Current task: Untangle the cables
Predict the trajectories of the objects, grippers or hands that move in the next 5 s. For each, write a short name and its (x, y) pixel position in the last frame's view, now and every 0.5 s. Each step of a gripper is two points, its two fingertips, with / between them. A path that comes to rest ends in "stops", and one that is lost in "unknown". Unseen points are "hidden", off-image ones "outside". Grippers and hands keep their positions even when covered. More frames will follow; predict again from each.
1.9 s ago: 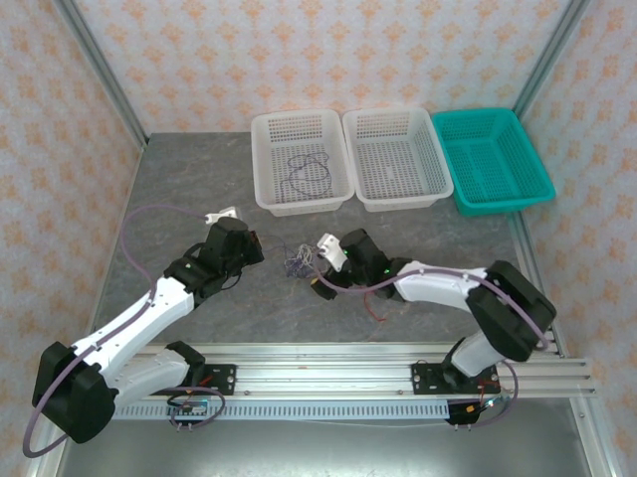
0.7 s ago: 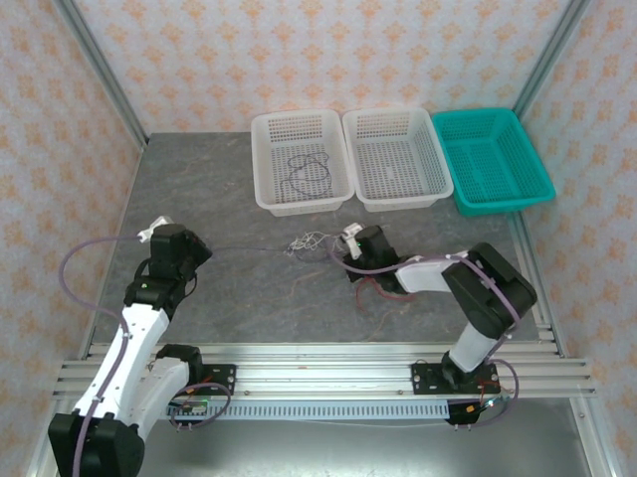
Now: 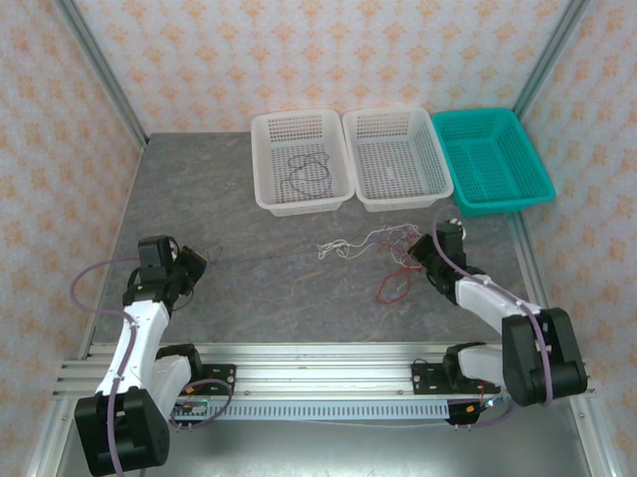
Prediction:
purple cable: (279, 255) (271, 261) (277, 253) (277, 253) (268, 253) (176, 219) (195, 157) (256, 92) (279, 130) (298, 169) (303, 173)
purple cable: (400, 241) (431, 237) (408, 251) hidden hidden (443, 244) (439, 245) (438, 245) (438, 245) (434, 245) (425, 245)
white cable: (393, 236) (438, 227) (423, 243) (413, 243) (413, 243) (439, 244) (444, 244) (444, 243) (444, 243) (440, 243) (429, 243)
white cable: (348, 247) (370, 249) (362, 251) (360, 255) (372, 259) (401, 263) (393, 261) (387, 261) (387, 261) (380, 262) (368, 263)
white cable: (403, 253) (430, 255) (411, 272) (411, 272) (411, 272) (426, 275) (432, 276) (432, 276) (432, 276) (428, 275) (422, 273)
red cable: (398, 270) (433, 270) (426, 275) (426, 275) (426, 275) (441, 276) stops
robot's left gripper: (199, 262)/(199, 262) (187, 260)/(187, 260) (199, 227)/(199, 227) (199, 233)/(199, 233) (185, 237)/(185, 237) (138, 210)/(138, 210) (160, 146)/(160, 146) (183, 5)/(183, 5) (256, 60)/(256, 60) (272, 147)/(294, 140) (257, 122)/(285, 116)
robot's right gripper: (423, 243)/(423, 243) (445, 241)/(445, 241) (398, 236)/(419, 246) (354, 237)/(379, 243) (364, 247)/(364, 247) (415, 254)/(415, 254) (392, 252)/(392, 252) (386, 253)/(386, 253) (388, 253)/(388, 253) (388, 256)/(388, 256) (331, 255)/(340, 254)

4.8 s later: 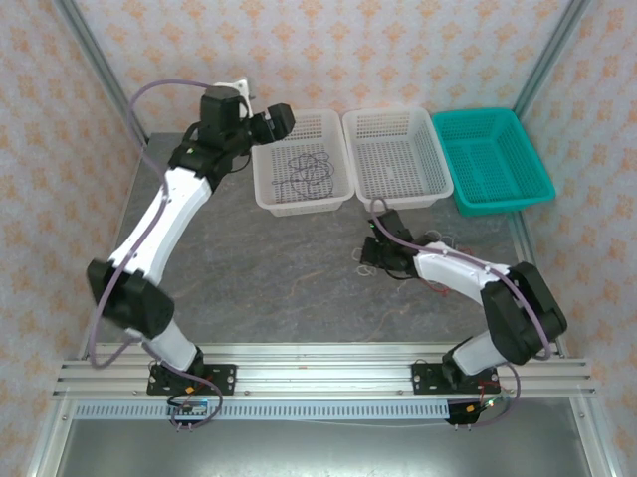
purple cable: (428, 244) (420, 245) (413, 246) (393, 250) (356, 257) (341, 260) (341, 260) (341, 260) (341, 260) (338, 258) (297, 230)
white cable: (434, 242) (422, 245) (410, 247) (389, 252) (353, 262) (338, 267) (338, 268) (338, 268) (338, 268) (335, 266) (312, 250)
white cable: (370, 263) (364, 263) (358, 263) (341, 267) (307, 280) (294, 285) (294, 285) (294, 285) (294, 285) (294, 285) (310, 275)
white cable: (423, 273) (420, 274) (418, 274) (403, 276) (372, 279) (359, 280) (359, 280) (359, 280) (357, 281) (350, 278) (356, 265)
red cable: (444, 272) (441, 273) (438, 274) (422, 274) (386, 275) (371, 275) (371, 275) (371, 275) (369, 276) (363, 274) (366, 268)
robot's left gripper: (259, 122)/(288, 114) (255, 172)/(282, 167) (286, 204)/(312, 205) (279, 208)/(307, 208) (280, 223)/(306, 220) (322, 246)/(338, 248) (334, 264)/(342, 264) (337, 266)/(347, 266) (338, 270)/(339, 270) (346, 248)/(346, 248) (292, 199)/(292, 199)
robot's right gripper: (369, 254)/(371, 254) (346, 241)/(367, 242) (409, 244)/(434, 257) (348, 270)/(353, 270) (355, 236)/(374, 238) (375, 239)/(392, 245) (378, 244)/(395, 251) (379, 247)/(396, 254) (375, 248)/(393, 255) (362, 255)/(374, 259) (387, 255)/(387, 255)

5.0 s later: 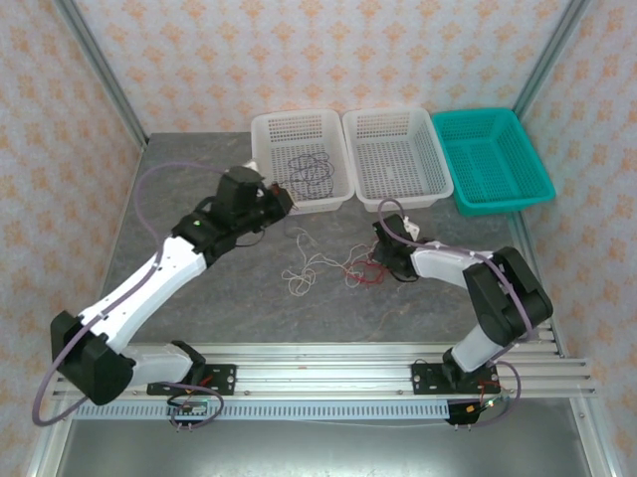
purple cable: (297, 230) (291, 228) (285, 227) (281, 227) (293, 224) (307, 221) (315, 209) (339, 200) (322, 189) (293, 185) (295, 195)
white cable: (312, 250) (306, 252) (300, 253) (300, 253) (308, 251) (316, 249) (313, 247) (300, 249) (293, 244) (293, 240) (295, 247)
white cable: (310, 275) (318, 271) (326, 268) stops
white cable: (356, 265) (361, 265) (365, 264) (368, 263) (373, 261) (379, 259) (384, 257) (385, 256) (382, 255) stops
robot's left gripper: (290, 198)/(290, 198) (270, 197)/(270, 197) (282, 196)/(282, 196) (277, 197)/(278, 197) (256, 234)/(276, 234) (272, 239)/(294, 243) (307, 225)/(319, 229) (291, 219)/(291, 219) (272, 211)/(272, 211) (288, 200)/(289, 200) (293, 209)/(293, 209)
robot's right gripper: (388, 255)/(388, 255) (397, 231)/(415, 239) (299, 230)/(316, 228) (297, 222)/(297, 222) (310, 203)/(310, 203) (318, 188)/(318, 188) (328, 179)/(328, 179) (456, 167)/(456, 167) (422, 184)/(424, 191) (345, 241)/(359, 239) (313, 258)/(332, 242)

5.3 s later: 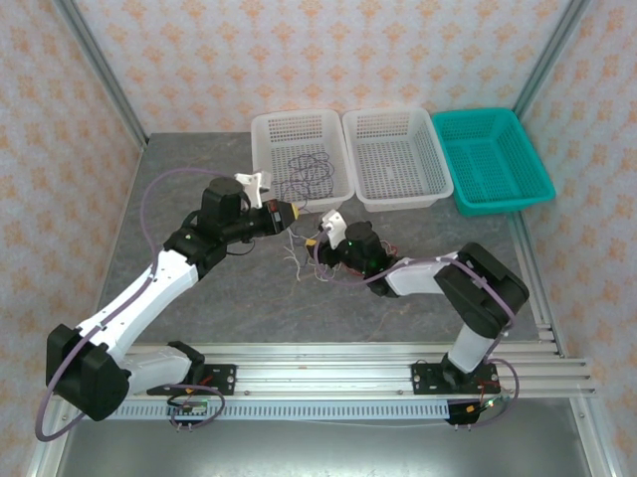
purple cable: (297, 201) (305, 230) (307, 244) (300, 253) (299, 251) (299, 250) (291, 229) (275, 162) (288, 169) (301, 176) (314, 183)
white cable: (297, 251) (298, 253) (300, 265) (295, 272) (294, 273) (294, 271) (322, 245) (320, 245) (330, 242) (341, 239) (352, 236)
robot's left gripper: (297, 210)/(297, 210) (299, 216)/(299, 215) (293, 245)/(293, 245) (292, 244)/(292, 244) (292, 243)/(292, 243) (291, 242)/(291, 242) (277, 231)/(277, 231) (268, 134)/(268, 134) (273, 18)/(273, 18) (280, 37)/(280, 37) (285, 122)/(303, 114)
robot's right gripper: (309, 241)/(323, 229) (337, 222)/(337, 222) (363, 224)/(369, 226) (313, 261)/(321, 250) (295, 263)/(300, 248) (301, 245)/(301, 245) (346, 216)/(346, 216) (342, 238)/(342, 238) (343, 251)/(343, 251) (376, 255)/(376, 255) (369, 235)/(369, 235)

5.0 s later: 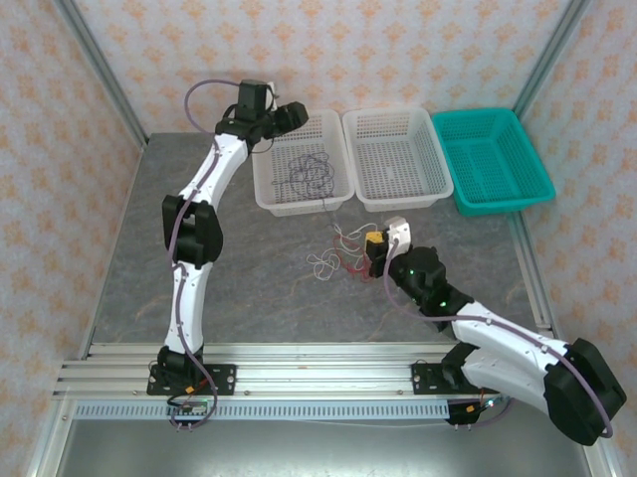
white cable: (352, 236) (348, 213) (344, 190) (340, 167) (356, 161) (412, 165) (418, 190) (400, 196) (399, 184) (398, 171) (398, 166)
robot's left gripper: (286, 122)/(303, 113) (292, 149)/(313, 155) (314, 206)/(335, 227) (315, 173)/(342, 190) (331, 174)/(336, 176) (307, 166)/(307, 166) (295, 155)/(323, 158) (259, 126)/(295, 123) (282, 201)/(313, 216) (272, 231)/(302, 234) (291, 260)/(302, 256)
robot's right gripper: (369, 235)/(369, 235) (360, 202)/(360, 202) (352, 169)/(352, 169) (341, 153)/(341, 153) (345, 149)/(345, 149) (425, 142)/(425, 142) (421, 172)/(421, 172) (389, 184)/(389, 184) (403, 109)/(403, 109) (390, 140)/(408, 158) (353, 210)/(374, 218)

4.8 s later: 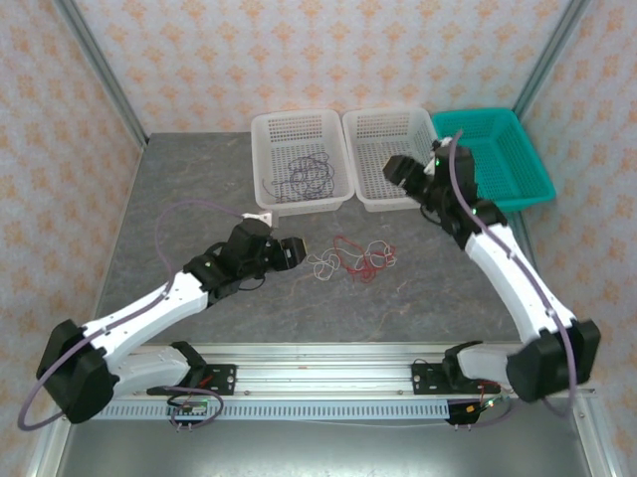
white cable: (328, 265) (328, 265) (328, 265) (315, 254) (301, 242) (287, 231) (259, 235) (279, 231) (285, 231) (269, 228) (252, 224)
white cable: (375, 254) (375, 254) (375, 254) (380, 255) (384, 256) (388, 256) (393, 264) hidden (402, 256) (399, 260) (395, 264)
red cable: (364, 258) (364, 258) (364, 258) (368, 257) (372, 256) (376, 255) (390, 261) (394, 261) stops
robot's left gripper: (285, 249)/(302, 246) (299, 262)/(310, 257) (310, 258)/(325, 251) (309, 262)/(309, 262) (293, 237)/(293, 237) (226, 215)/(226, 215) (242, 214)/(242, 214) (267, 207)/(267, 207) (283, 203)/(283, 203) (236, 195)/(236, 195) (225, 206)/(225, 206)
robot's right gripper: (390, 165)/(409, 178) (337, 246)/(359, 251) (336, 247)/(357, 252) (335, 252)/(356, 257) (353, 256)/(364, 262) (372, 253)/(378, 259) (379, 239)/(397, 250) (309, 259)/(325, 239) (272, 240)/(282, 224) (315, 220)/(315, 220) (360, 206)/(360, 206)

